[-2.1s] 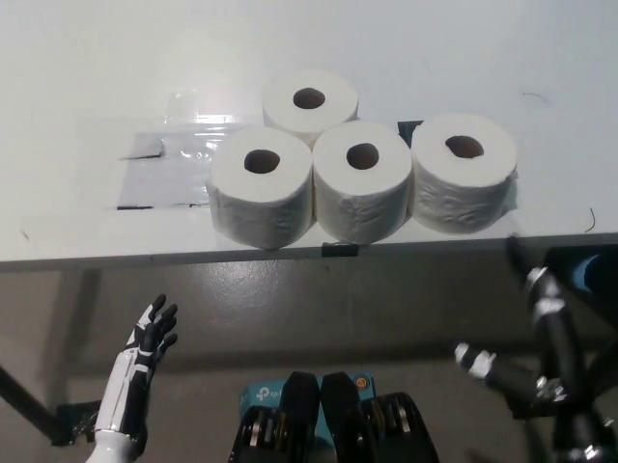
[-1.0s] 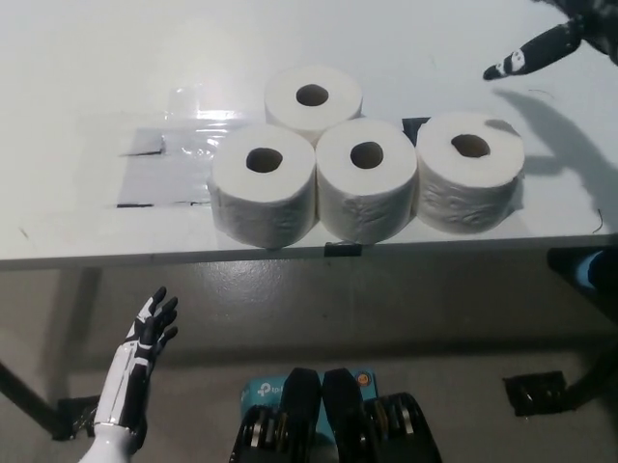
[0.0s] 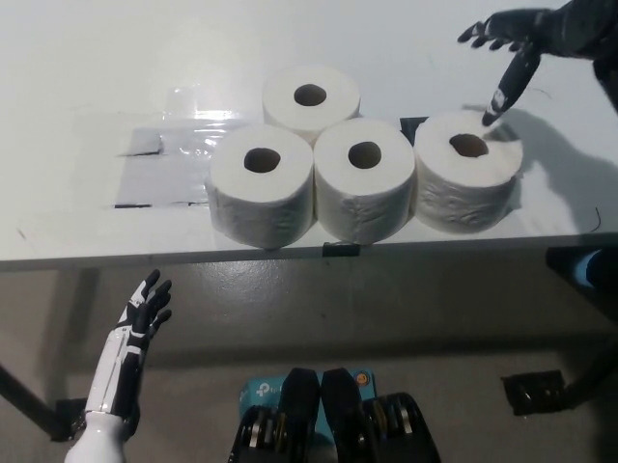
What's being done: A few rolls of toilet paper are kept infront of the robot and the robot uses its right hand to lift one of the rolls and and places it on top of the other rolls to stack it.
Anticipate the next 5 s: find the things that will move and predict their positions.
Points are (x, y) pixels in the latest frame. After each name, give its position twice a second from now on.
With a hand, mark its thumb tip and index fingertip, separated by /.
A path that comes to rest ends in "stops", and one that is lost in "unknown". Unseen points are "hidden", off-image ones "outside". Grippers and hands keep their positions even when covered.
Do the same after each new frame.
white toilet paper roll: (465, 173) (465, 173) (465, 173) (465, 173) (465, 173) (465, 173) (465, 171) (463, 159) (460, 143) (459, 140) (473, 113)
left robot hand: (144, 307)/(157, 271) (143, 303)/(157, 269) (141, 301)/(154, 267) (141, 302)/(154, 269) (140, 306)/(154, 271) (140, 305)/(153, 271) (140, 303)/(153, 268) (137, 302)/(150, 266) (136, 303)/(149, 267) (136, 309)/(150, 274) (136, 316)/(150, 282)
right robot hand: (485, 123)/(459, 41) (456, 145)/(427, 69) (463, 150)/(438, 77) (469, 150)/(439, 74) (470, 151)/(441, 77) (469, 157)/(439, 88) (463, 162)/(432, 106) (460, 154)/(436, 106) (454, 140)/(438, 89) (457, 143)/(451, 85) (474, 129)/(483, 55)

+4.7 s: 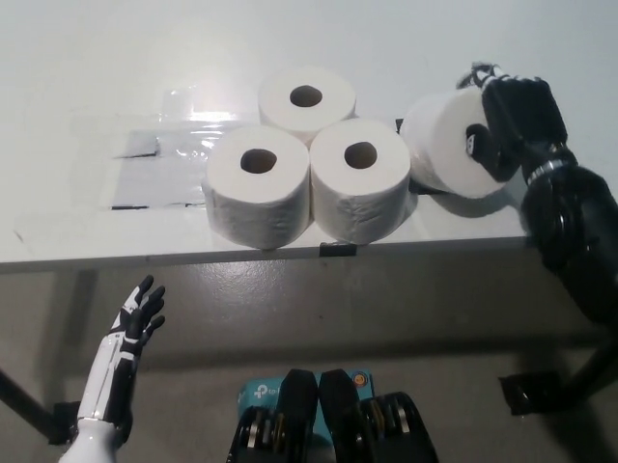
white toilet paper roll: (460, 141) (480, 99) (517, 23) (452, 0) (370, 15) (320, 42) (322, 80) (334, 100) (330, 103) (319, 107) (323, 104)
left robot hand: (136, 312)/(151, 277) (135, 318)/(149, 284) (132, 325)/(146, 291) (128, 332)/(142, 299) (127, 331)/(141, 297) (127, 326)/(140, 292) (127, 325)/(140, 290) (127, 325)/(140, 289) (127, 325)/(140, 288) (128, 322)/(142, 287) (128, 320)/(142, 285)
right robot hand: (460, 146)/(458, 85) (481, 121)/(496, 40) (522, 30)/(535, 7) (463, 0)/(468, 0) (388, 25)/(386, 0) (343, 55)/(328, 0) (340, 85)/(313, 19) (343, 100)/(315, 38) (333, 101)/(307, 45) (319, 108)/(283, 44) (324, 103)/(281, 38)

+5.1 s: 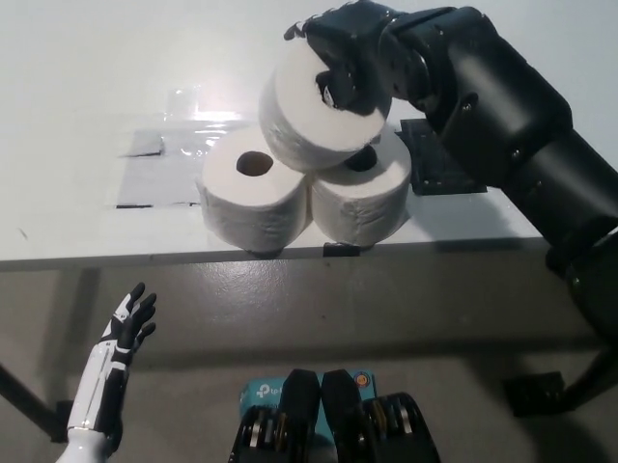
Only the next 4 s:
white toilet paper roll: (324, 103) (330, 94) (305, 98) stops
left robot hand: (128, 319)/(142, 285) (129, 316)/(143, 282) (132, 313)/(144, 276) (135, 312)/(146, 275) (138, 312)/(146, 278) (140, 315)/(147, 283) (143, 300)/(150, 269) (149, 271)/(157, 238) (164, 298)/(176, 264)
right robot hand: (325, 101)/(285, 37) (332, 91)/(307, 24) (319, 77)/(283, 20) (314, 66)/(280, 5) (350, 57)/(343, 0) (392, 206)/(382, 108) (423, 296)/(438, 170) (410, 336)/(456, 219) (420, 381)/(478, 290)

